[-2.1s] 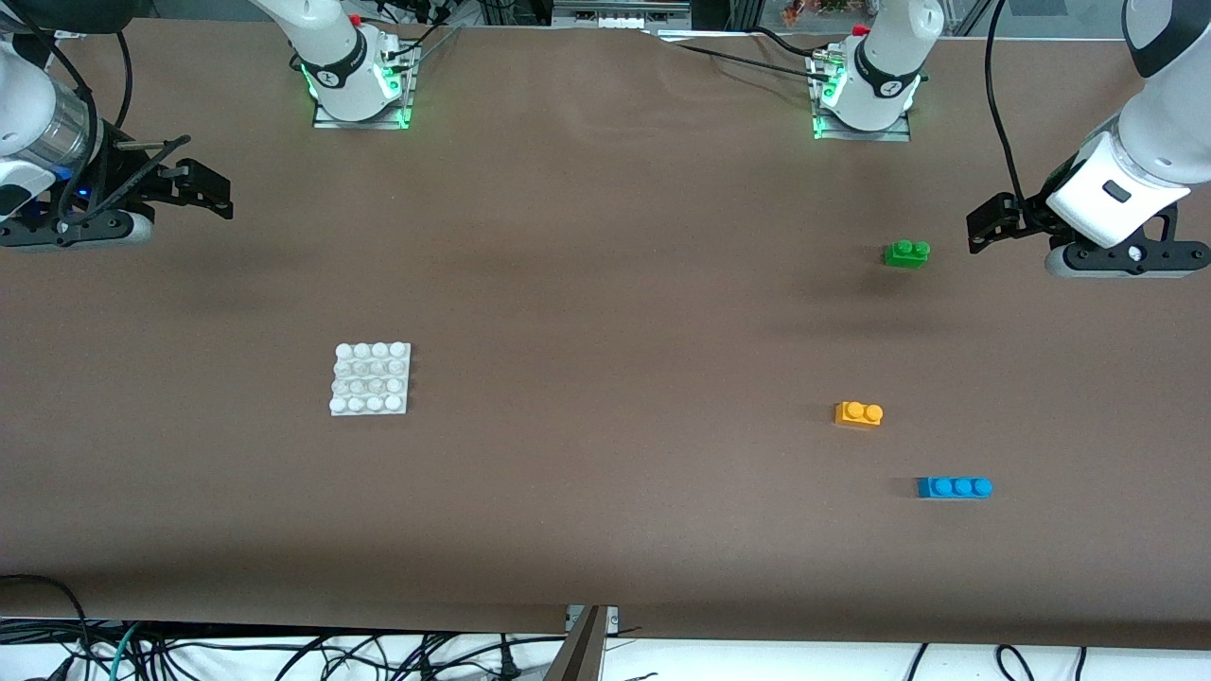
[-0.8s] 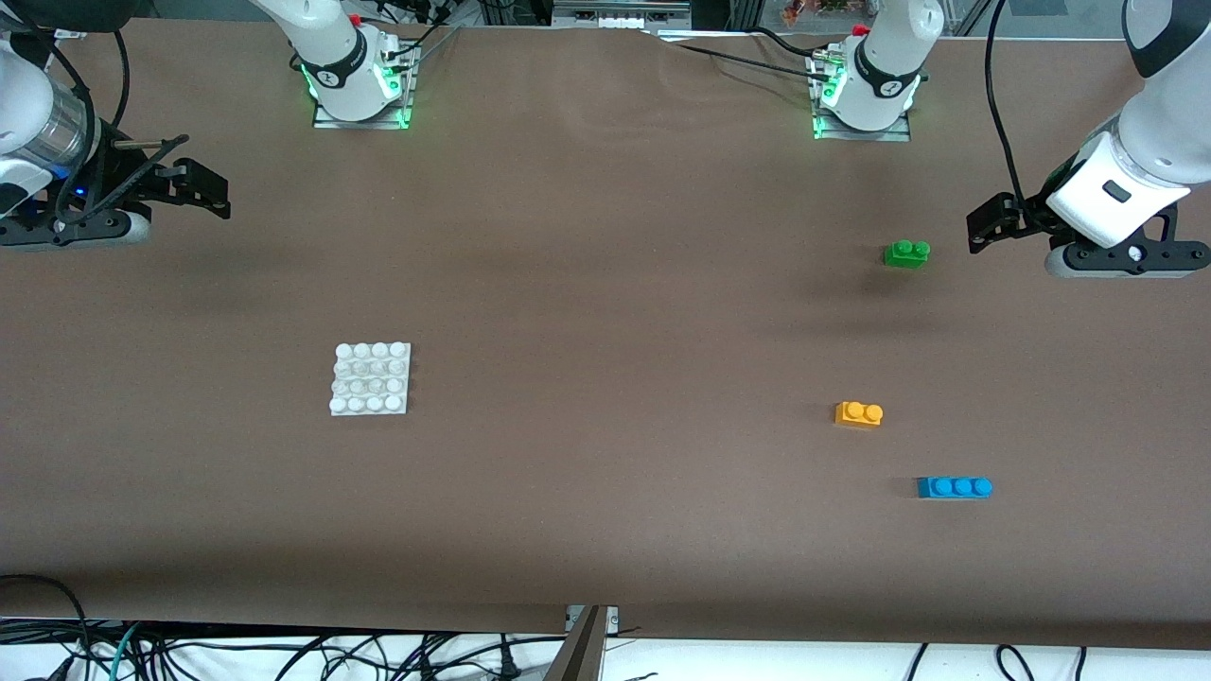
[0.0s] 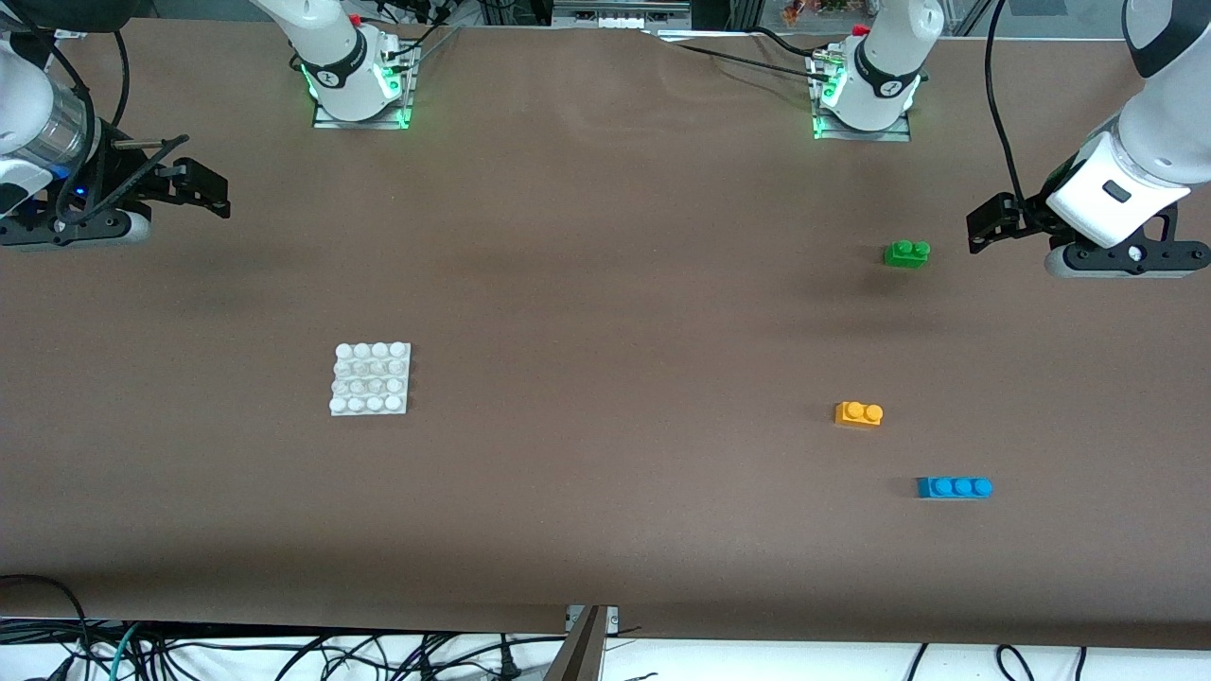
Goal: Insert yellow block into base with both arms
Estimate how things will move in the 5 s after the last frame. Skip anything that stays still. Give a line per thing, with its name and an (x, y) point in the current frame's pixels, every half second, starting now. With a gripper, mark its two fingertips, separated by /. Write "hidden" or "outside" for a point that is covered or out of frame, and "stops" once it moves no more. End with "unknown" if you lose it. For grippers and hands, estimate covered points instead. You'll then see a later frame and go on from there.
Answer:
white studded base plate: (371, 378) (371, 378) (371, 378) (371, 378) (371, 378) (371, 378) (371, 378) (371, 379) (370, 379) (369, 380) (404, 386)
robot's right gripper: (152, 217)/(225, 212) (152, 216)/(225, 211) (153, 215)/(225, 210) (166, 225)/(236, 220) (238, 301)/(296, 297) (286, 338)/(336, 341) (304, 365)/(352, 370) (315, 369)/(362, 374) (319, 373)/(364, 378) (327, 376)/(364, 379) (344, 381)/(380, 385)

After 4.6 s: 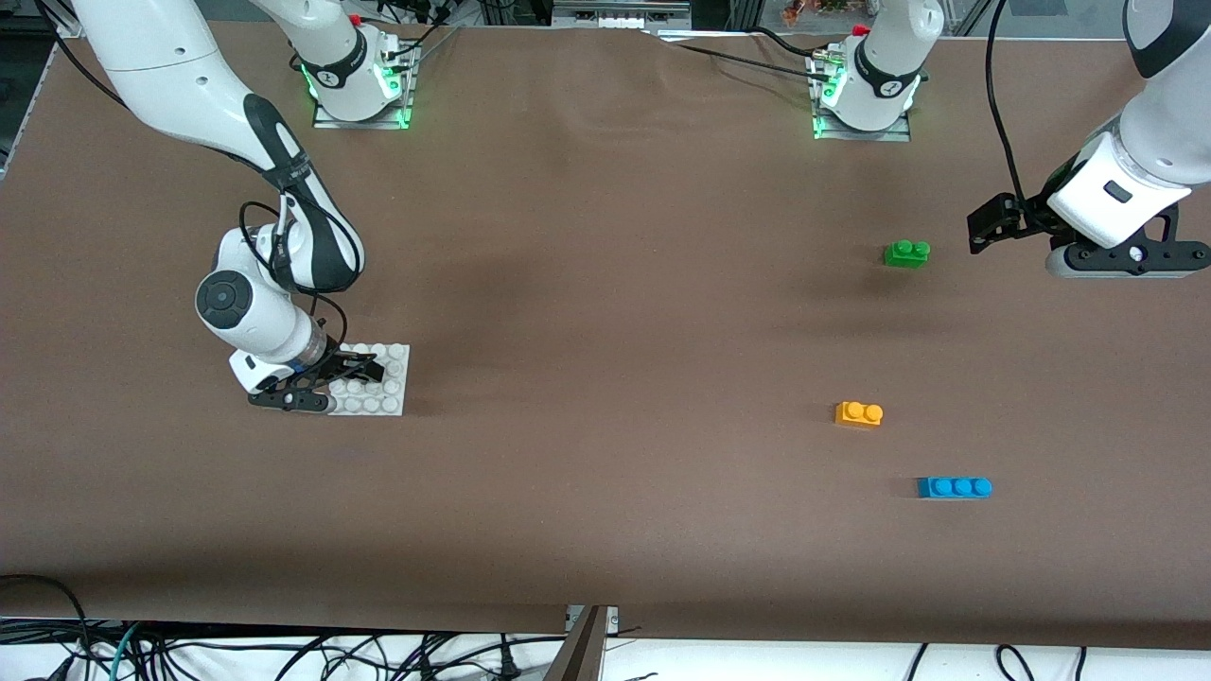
white studded base plate: (369, 380) (412, 387) (455, 394) (501, 395) (551, 389) (609, 381) (638, 371) (655, 363) stops
robot's right gripper: (330, 377)/(366, 380) (350, 382)/(385, 386) (407, 389)/(441, 395) (465, 391)/(500, 395) (512, 385)/(548, 388) (574, 376)/(609, 379) (615, 360)/(651, 361) (614, 361)/(654, 362) (582, 390)/(630, 400) (455, 333)/(512, 344) (238, 222)/(305, 223)

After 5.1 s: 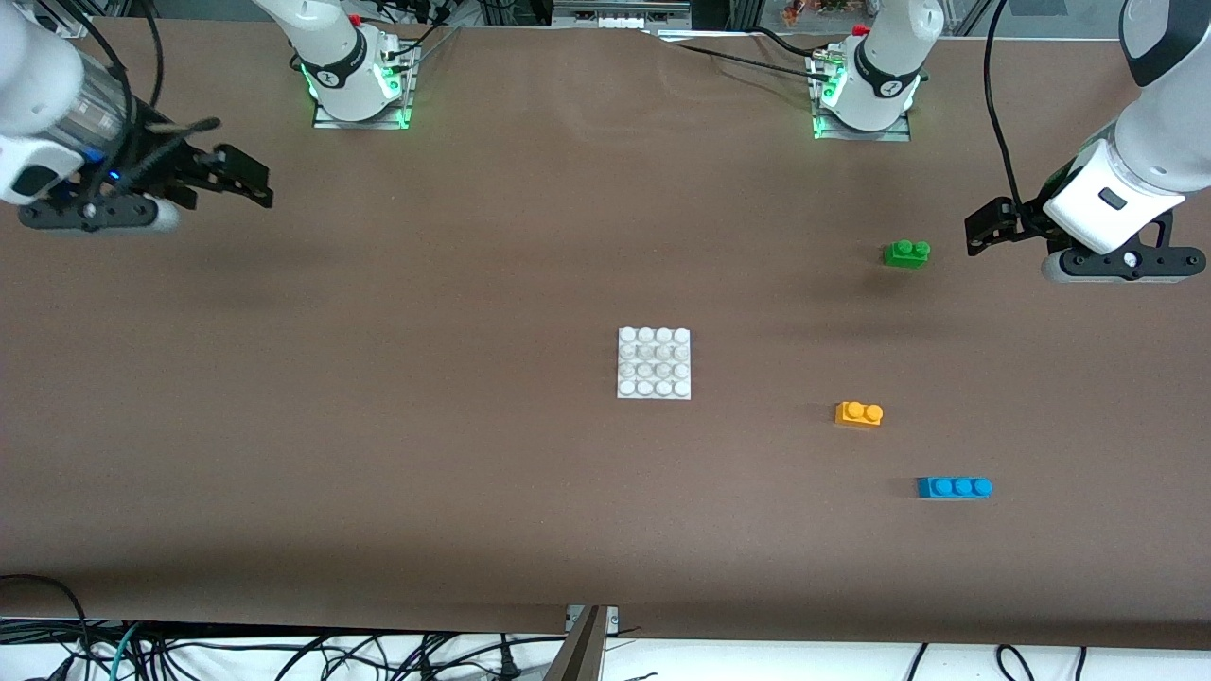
yellow block: (859, 414) (859, 414) (859, 414) (859, 414) (859, 414) (859, 414) (857, 414) (855, 414) (828, 401) hidden hidden
robot's left gripper: (972, 248)/(1046, 248) (965, 255)/(1038, 256) (935, 298)/(1001, 299) (892, 382)/(950, 390) (850, 409)/(902, 418) (838, 410)/(889, 419) (838, 410)/(882, 419) (842, 412)/(875, 419) (820, 399)/(855, 409) (693, 340)/(728, 349) (653, 344)/(687, 348)
robot's right gripper: (203, 205)/(272, 204) (122, 186)/(196, 187) (122, 197)/(196, 198) (132, 202)/(206, 203) (143, 207)/(214, 207) (141, 207)/(212, 207) (134, 229)/(205, 230) stops

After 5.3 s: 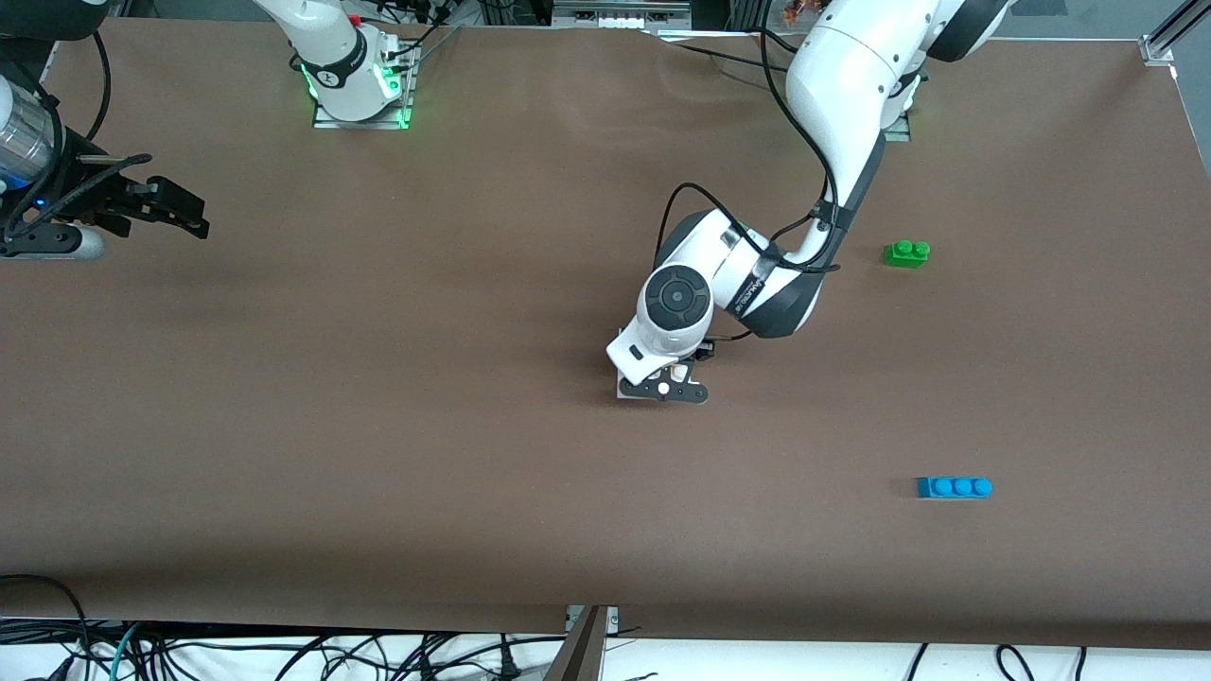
robot's left gripper: (647, 350)/(680, 353) (641, 347)/(674, 350) (637, 348)/(670, 351) (637, 348)/(670, 351) (634, 350)/(679, 353) (638, 348)/(692, 351) (776, 307)/(844, 304) (928, 300)/(998, 302) (964, 313)/(1036, 315) (971, 266)/(1046, 267) (968, 260)/(1041, 261)

